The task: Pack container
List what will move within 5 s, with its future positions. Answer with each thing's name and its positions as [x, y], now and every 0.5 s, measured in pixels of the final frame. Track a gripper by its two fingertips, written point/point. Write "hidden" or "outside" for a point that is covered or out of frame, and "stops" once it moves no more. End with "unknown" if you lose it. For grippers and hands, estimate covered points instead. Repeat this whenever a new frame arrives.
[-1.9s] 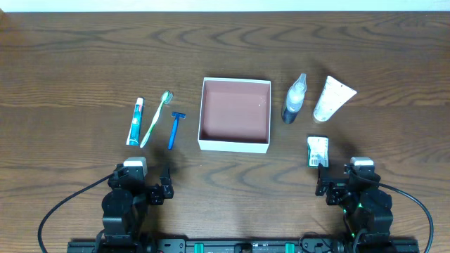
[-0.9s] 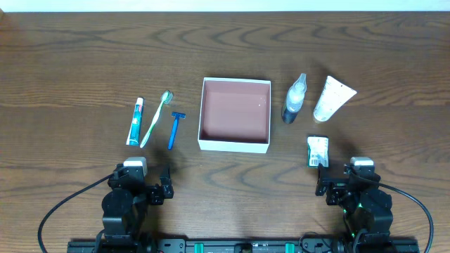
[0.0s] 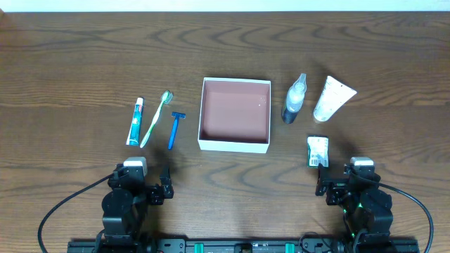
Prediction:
clear bottle with dark liquid: [295, 99] [295, 99] [295, 99] [295, 99] [295, 99] [295, 99] [295, 99] [295, 99] [295, 99] [295, 100] [273, 84]
robot's right gripper: [321, 165]/[356, 164] [321, 165]/[356, 164] [314, 152]/[348, 146] [322, 132]/[361, 126] [296, 86]/[332, 83] [283, 82]/[316, 89] [282, 89]/[312, 95] [285, 89]/[306, 93] [290, 94]/[304, 96] [290, 94]/[303, 95] [271, 76]/[286, 76]

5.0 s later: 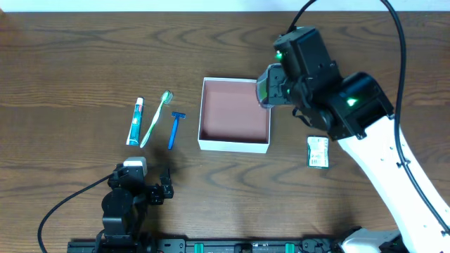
clear bottle with dark liquid: [273, 84] [259, 100] [258, 102] [259, 101] [259, 101] [259, 101] [259, 101] [259, 101] [259, 101] hidden hidden
white lotion tube: hidden [333, 99] [333, 99] [333, 99] [333, 99] [333, 99] [332, 101] [333, 97] [277, 106] [257, 115] [258, 116]
robot's right gripper: [271, 76]/[286, 76] [251, 91]/[264, 91] [258, 86]/[270, 87] [248, 86]/[279, 89] [288, 63]/[331, 57] [329, 76]/[360, 69] [327, 88]/[339, 86] [338, 86]/[338, 86] [282, 96]/[282, 96] [257, 97]/[257, 97] [257, 100]/[258, 99]

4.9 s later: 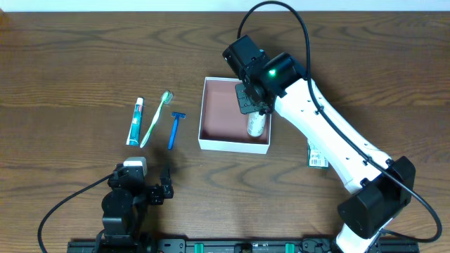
green and white soap packet: [318, 152] [318, 152] [318, 152] [318, 152] [317, 152] [317, 154] [299, 138] [235, 134] [229, 116] [224, 103] [223, 106]
robot's right gripper: [257, 100]/[257, 100] [246, 99]/[272, 95] [324, 90]/[361, 96] [310, 142]/[339, 148] [306, 148]/[328, 152] [308, 150]/[322, 152] [296, 128]/[312, 127] [222, 135]/[235, 126] [212, 102]/[224, 95] [219, 107]/[230, 100] [219, 108]/[228, 99]

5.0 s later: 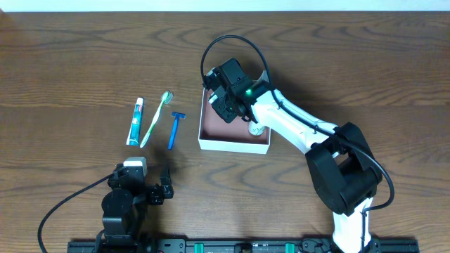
robot's left gripper: [133, 163]/[168, 165] [133, 163]/[168, 165] [133, 163]/[168, 165] [133, 163]/[168, 165] [128, 152]/[165, 155] [100, 112]/[141, 108] [103, 101]/[139, 98] [115, 107]/[148, 104] [122, 113]/[151, 110] [126, 114]/[148, 112] [136, 114]/[140, 113]
robot's right gripper: [219, 108]/[228, 99] [217, 107]/[226, 92] [208, 88]/[231, 55] [335, 74]/[377, 82] [354, 78]/[391, 97] stops

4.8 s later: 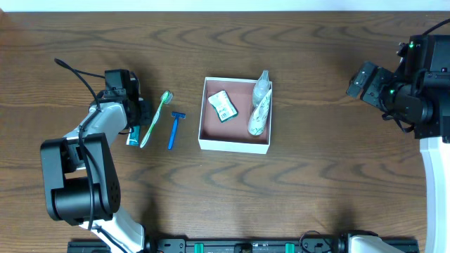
small toothpaste tube: [136, 122] [138, 119] [161, 113] [207, 106] [221, 112] [213, 117] [209, 119] stops
green and white toothbrush: [156, 118] [158, 119] [159, 119] hidden [159, 119] [159, 119] hidden hidden [159, 119] [159, 118] [164, 112]
blue razor: [174, 129] [174, 129] [174, 129] hidden hidden hidden [174, 129] [172, 130] [168, 134] [167, 146] [167, 146]
robot's left gripper: [131, 113]/[144, 112] [137, 117]/[138, 117] [156, 91]/[157, 91] [225, 95]/[225, 96] [232, 103]/[233, 103] [215, 103]/[227, 107] [204, 87]/[226, 93] [148, 101]/[171, 99] [156, 106]/[170, 107] [162, 106]/[164, 106] [157, 88]/[157, 88]

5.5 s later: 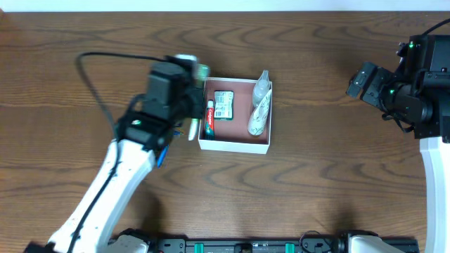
green and white toothbrush: [198, 102] [207, 108] [217, 114] [210, 116] stops
blue razor: [167, 146] hidden hidden hidden hidden [167, 146] [167, 147] [181, 131] [217, 87] [228, 108] [234, 118]
robot's left gripper: [204, 86]/[205, 86] [230, 90]/[230, 90] [222, 104]/[223, 104] [219, 88]/[233, 91] [159, 107]/[181, 107] [155, 134]/[175, 136] [169, 145]/[171, 145] [170, 116]/[171, 116] [223, 83]/[223, 84] [233, 105]/[234, 105] [241, 116]/[242, 116]

